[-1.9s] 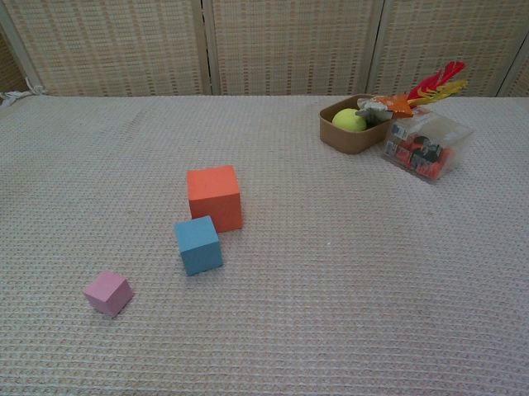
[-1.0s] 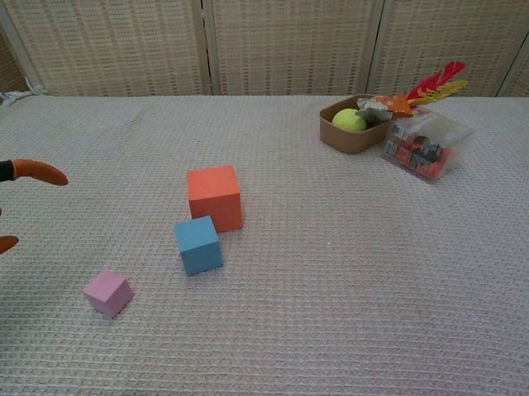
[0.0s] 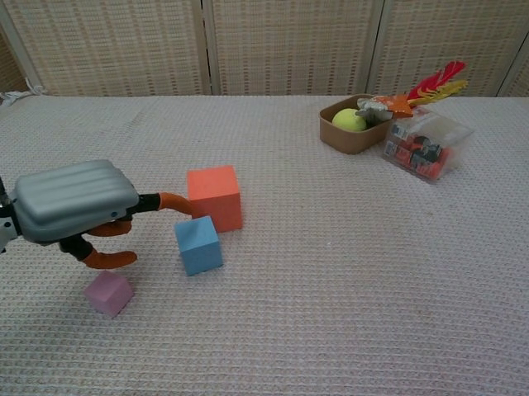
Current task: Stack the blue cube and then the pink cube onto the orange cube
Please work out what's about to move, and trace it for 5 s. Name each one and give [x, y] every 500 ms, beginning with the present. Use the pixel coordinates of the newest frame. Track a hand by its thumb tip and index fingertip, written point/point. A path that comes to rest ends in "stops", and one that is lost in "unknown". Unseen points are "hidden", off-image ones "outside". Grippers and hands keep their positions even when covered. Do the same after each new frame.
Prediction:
blue cube: [198, 245] [198, 245] [198, 245] [197, 247] [192, 245] [164, 213] [156, 176] [180, 160] [200, 158] [210, 164] [209, 168]
robot hand with orange fingertips: [136, 257]/[193, 212] [155, 256]/[212, 215] [161, 257]/[221, 219] [163, 258]/[217, 229] [168, 252]/[210, 229] [144, 220]/[183, 198] [136, 182]/[177, 163] [162, 164]/[200, 148] [183, 161]/[220, 146] [192, 168]/[230, 153] [191, 171]/[229, 157]

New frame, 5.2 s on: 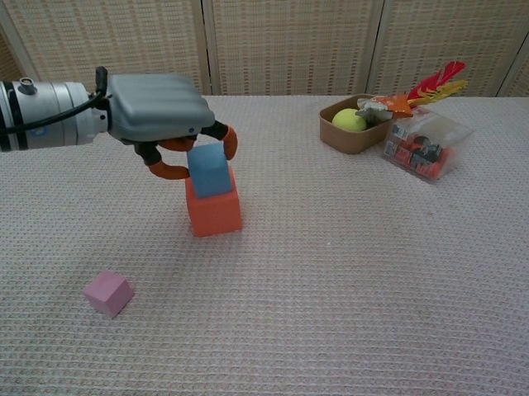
pink cube: [109, 293] [109, 293] [109, 293] [109, 293] [109, 293] [109, 293] [109, 293] [103, 290] [83, 233] [91, 143] [143, 126]
robot hand with orange fingertips: [191, 172]/[229, 158] [191, 172]/[231, 158] [190, 169]/[254, 136] [117, 210]/[184, 164] [68, 299]/[140, 242] [82, 309]/[144, 253] [84, 312]/[128, 278] [88, 296]/[117, 277] [70, 242]/[98, 221] [79, 150]/[105, 130] [134, 132]/[155, 112]

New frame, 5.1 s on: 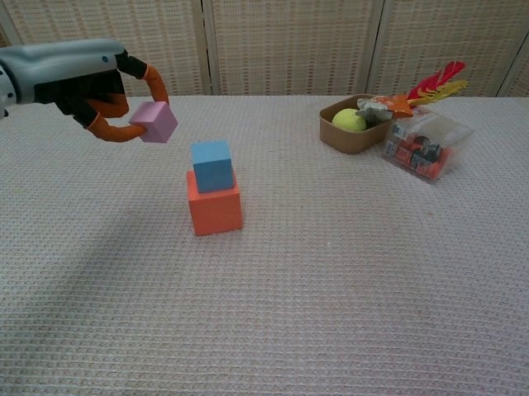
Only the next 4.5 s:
pink cube: [154, 122] [189, 126] [206, 131] [206, 130] [207, 130] [206, 133] [207, 136] [209, 137] stops
robot hand with orange fingertips: [145, 129]/[164, 108] [180, 133]/[201, 113] [196, 136]/[221, 121] [196, 134]/[222, 123] [196, 133]/[223, 124] [196, 136]/[222, 129] [195, 139]/[222, 130] [196, 141]/[226, 130] [194, 142]/[233, 127] [193, 141]/[237, 124]

